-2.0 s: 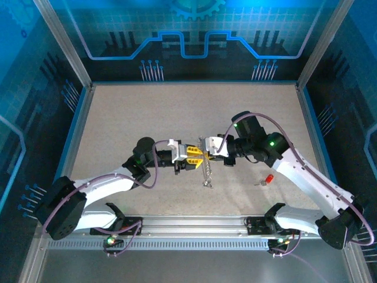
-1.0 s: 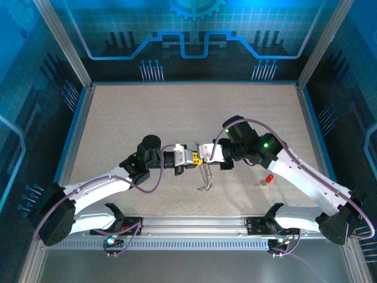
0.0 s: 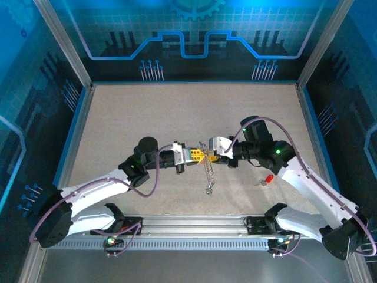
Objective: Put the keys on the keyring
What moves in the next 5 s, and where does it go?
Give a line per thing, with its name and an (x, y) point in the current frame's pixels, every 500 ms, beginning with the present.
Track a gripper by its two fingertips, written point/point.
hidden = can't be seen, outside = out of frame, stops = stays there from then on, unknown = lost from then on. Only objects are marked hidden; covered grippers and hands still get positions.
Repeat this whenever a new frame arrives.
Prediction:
large metal keyring with small rings: (206, 165) (205, 162) (207, 163) (208, 164) (207, 163) (207, 163) (207, 163) (208, 165) (205, 162) (199, 155) (194, 154)
key with red tag: (203, 160) (206, 158) (206, 158) (206, 159) (206, 159) (207, 159) (207, 159) (208, 160) (205, 158) (200, 150) (201, 150)
robot's left gripper: (204, 156)/(204, 156) (206, 156)/(206, 156) (204, 152)/(204, 159) (203, 155)/(204, 162) (204, 154)/(205, 161) (206, 155)/(206, 160) (207, 155)/(207, 159) (207, 158)/(207, 158) (206, 158)/(206, 158) (196, 147)/(196, 147) (193, 148)/(193, 148)
robot's right gripper: (209, 157)/(209, 153) (207, 156)/(207, 155) (209, 158)/(209, 158) (209, 156)/(209, 156) (209, 157)/(209, 157) (209, 158)/(209, 157) (209, 157)/(209, 157) (209, 158)/(209, 157) (211, 162)/(213, 151) (239, 142)/(250, 140) (260, 172)/(267, 177)

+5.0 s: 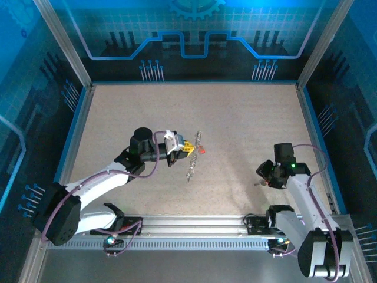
large metal keyring with small rings: (194, 154) (193, 159) (196, 163) (196, 162) (195, 162) (194, 164) (195, 162) (196, 164) (197, 164) (194, 162) (193, 161)
key with red tag: (201, 150) (194, 155) (194, 158) (196, 158) (198, 159) (197, 159) stops
key with red tag: (266, 181) (266, 181) (263, 180) (261, 179) (259, 178) (259, 177) (258, 177) (258, 177) (251, 174) (221, 163) (210, 161)
robot's left gripper: (193, 148)/(193, 148) (193, 153)/(193, 153) stops
robot's right gripper: (260, 172)/(267, 178) (265, 183)/(270, 188) (265, 180)/(268, 184) (261, 173)/(264, 177) (258, 175)/(262, 179) (262, 174)/(266, 177) (259, 178)/(264, 181) (260, 179)/(262, 180) (255, 176)/(255, 176) (223, 159)/(224, 159) (206, 153)/(206, 153)

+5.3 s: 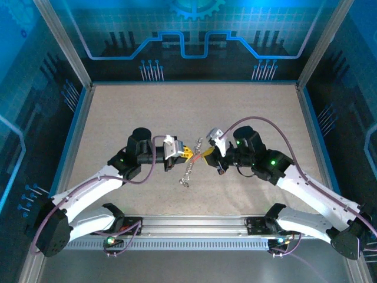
key with red tag: (203, 159) (209, 156) (203, 157) (197, 154) (197, 153) stops
robot's right gripper: (203, 156)/(203, 156) (210, 151)/(210, 151) (203, 154)/(204, 154) (197, 150)/(197, 149) stops

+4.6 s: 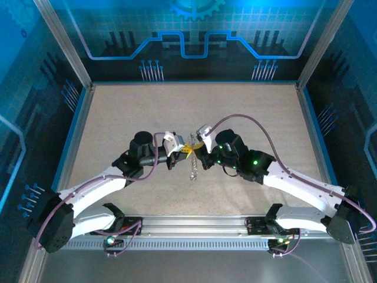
large metal keyring with small rings: (193, 156) (194, 157) (196, 157) (196, 156) (196, 155) (198, 159) (198, 161) (198, 160) (198, 163) (200, 165) (200, 166)
key with red tag: (193, 153) (194, 152) (194, 152) (196, 151) (199, 151) (200, 156) (198, 158) (198, 159) (200, 162) stops
key with red tag: (194, 151) (195, 151) (196, 152) (198, 152) (200, 153) (201, 158) (199, 159) (199, 159) (201, 163) (203, 165) (201, 166)
robot's left gripper: (192, 149)/(192, 150) (192, 149)/(192, 149) (192, 149)/(192, 149) (193, 149)/(194, 150) (195, 147)/(195, 147) (196, 152)/(196, 152) (196, 154)/(196, 154) (195, 153)/(195, 154) (195, 153)/(196, 156) (195, 155)/(195, 161) (196, 156)/(197, 163)
robot's right gripper: (195, 148)/(195, 148) (196, 147)/(196, 147) (198, 147)/(198, 147) (199, 151)/(200, 151) (209, 151)/(213, 147) (204, 158)/(206, 150) (199, 157)/(200, 150) (199, 156)/(199, 152) (199, 156)/(199, 156) (202, 159)/(202, 159) (201, 160)/(201, 160)

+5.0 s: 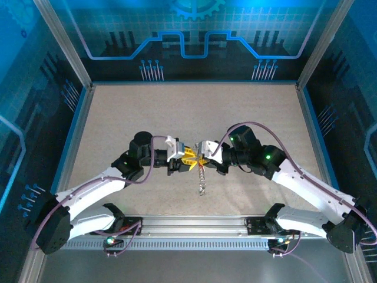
robot's left gripper: (196, 156)/(197, 163) (197, 162)/(197, 162) stops
robot's right gripper: (201, 160)/(201, 160) (200, 161)/(200, 161) (202, 163)/(202, 156) (204, 168)/(204, 162) (203, 168)/(203, 167) (203, 169)/(203, 165) (205, 168)/(206, 162) (203, 168)/(203, 162) (202, 169)/(202, 166) (203, 167)/(203, 167) (205, 167)/(205, 167)

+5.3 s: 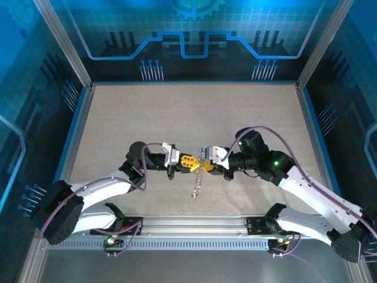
robot's right gripper: (204, 168)/(204, 167) (204, 169)/(204, 165) (204, 169)/(204, 163) (208, 168)/(208, 161) (205, 165)/(205, 161) (202, 165)/(202, 162) (203, 165)/(203, 164) (203, 167)/(203, 166) (203, 166)/(203, 166) (204, 167)/(204, 167) (208, 168)/(209, 161)

